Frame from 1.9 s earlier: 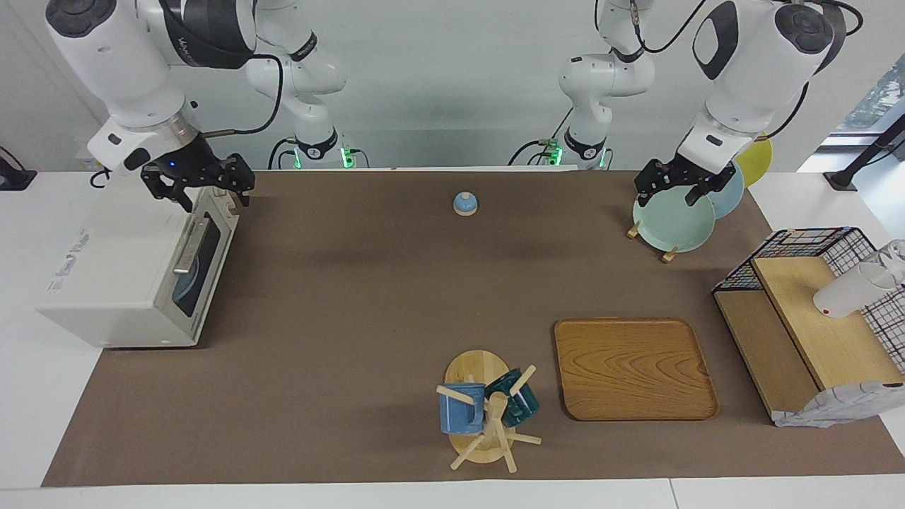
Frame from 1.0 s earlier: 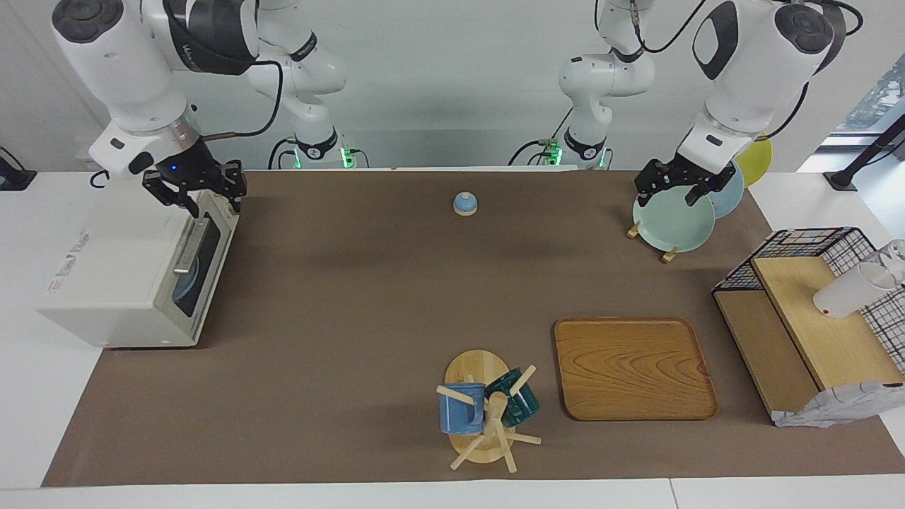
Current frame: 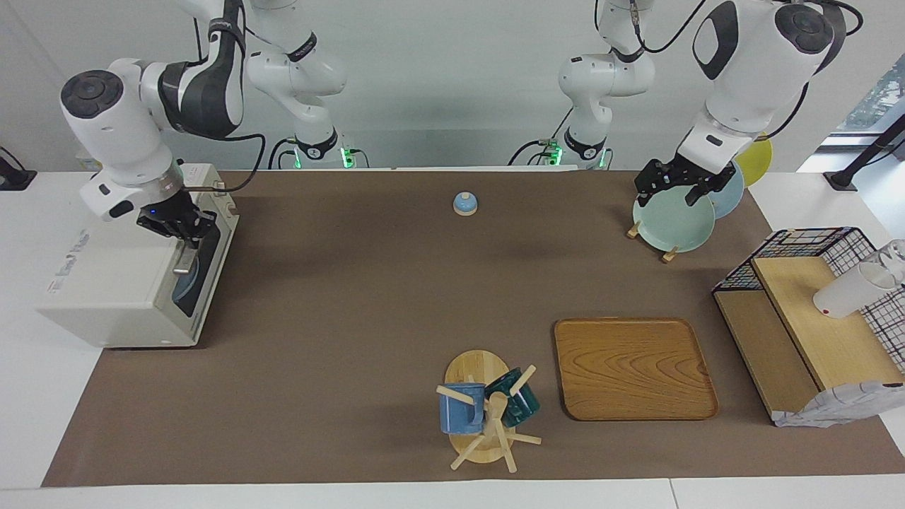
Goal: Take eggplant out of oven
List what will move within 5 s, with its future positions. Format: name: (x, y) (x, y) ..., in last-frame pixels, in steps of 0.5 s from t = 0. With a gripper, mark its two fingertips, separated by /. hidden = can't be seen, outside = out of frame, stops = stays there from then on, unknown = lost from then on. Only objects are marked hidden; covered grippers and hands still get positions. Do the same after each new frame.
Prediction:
oven door: (206, 263) (206, 263) (216, 266) (240, 279) (247, 285) stops
light blue plate: (172, 274) (172, 274) (172, 274) (192, 277) (205, 278) (208, 279) (208, 279) (204, 280) (270, 274) (357, 261) (426, 273)
dark purple eggplant: hidden hidden hidden (184, 273) (210, 274) (213, 274) (210, 274) (215, 274) (255, 273) (337, 260) (408, 271)
robot's right gripper: (194, 244)/(194, 244) (195, 248)/(195, 248) (229, 256)/(230, 256) (274, 284)/(274, 284) (280, 288)/(281, 288) (254, 276)/(281, 273) (244, 276)/(271, 273) (251, 272)/(253, 272) (301, 263)/(302, 263) (399, 247)/(400, 247) (464, 268)/(465, 268)

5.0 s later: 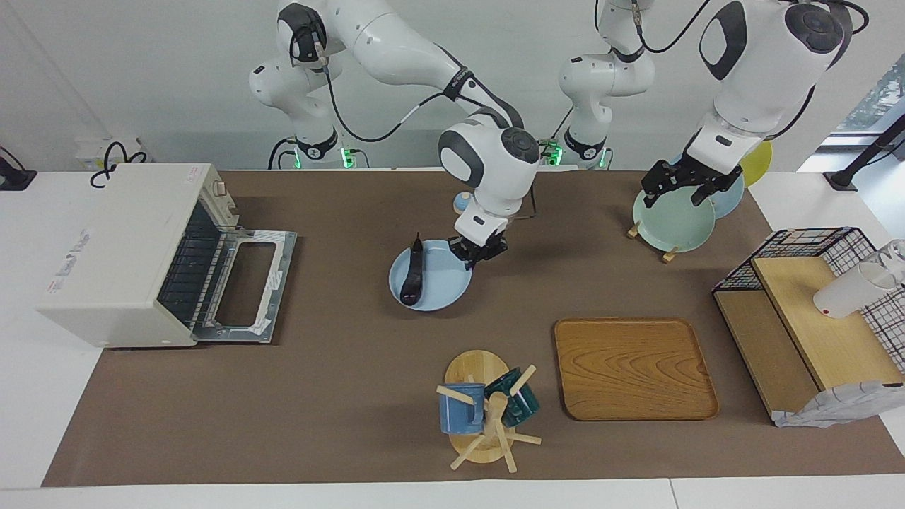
oven door: (247, 286) (247, 286) (247, 286) (247, 286) (247, 286) (247, 286) (247, 286) (242, 281) (211, 264) stops
light blue plate: (430, 274) (460, 283) (460, 287) stops
dark purple eggplant: (413, 273) (443, 281) (453, 284) (455, 285) (454, 286) (458, 286) (456, 287) (456, 288) (468, 298) (594, 324) (636, 359)
robot's left gripper: (651, 204)/(695, 201) (655, 206)/(699, 203) (657, 208)/(701, 205) (655, 212)/(700, 210) (582, 231)/(627, 235) (486, 263)/(527, 267) (437, 275)/(474, 281) (434, 280)/(465, 285) (460, 293)/(471, 295) (576, 309)/(589, 309) (622, 348)/(633, 346)
robot's right gripper: (468, 269)/(468, 269) (496, 275)/(497, 275) (488, 283)/(505, 282) (424, 282)/(425, 282) (350, 284)/(350, 284) (303, 297)/(303, 297) (289, 298)/(289, 298) (282, 292)/(283, 292) (225, 257)/(226, 257) (205, 238)/(205, 238) (212, 207)/(232, 204)

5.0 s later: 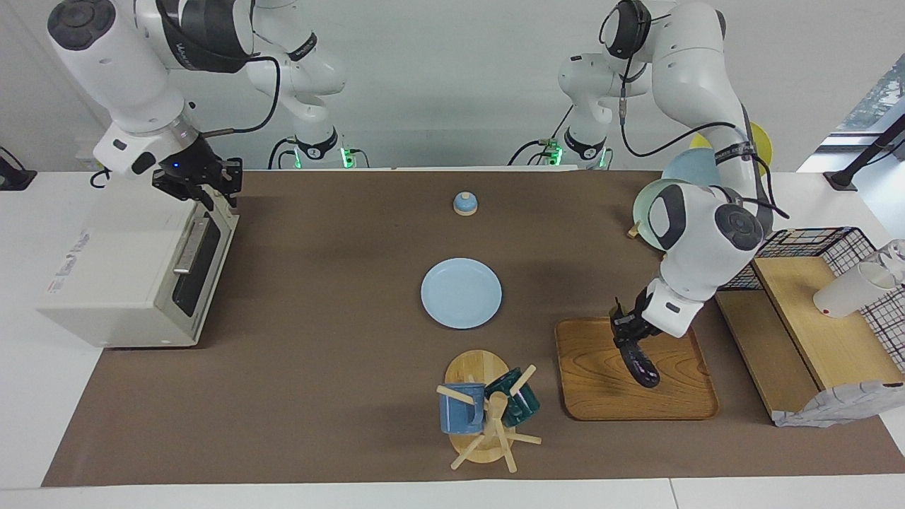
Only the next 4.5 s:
robot's left gripper: (620, 344)/(631, 342) (625, 368)/(636, 366) (626, 364)/(662, 362) (650, 329)/(692, 327) (659, 269)/(704, 267) (657, 213)/(703, 211) (646, 200)/(691, 198) (649, 195)/(695, 194) stops
robot's right gripper: (212, 207)/(230, 204) (197, 206)/(247, 197) stops

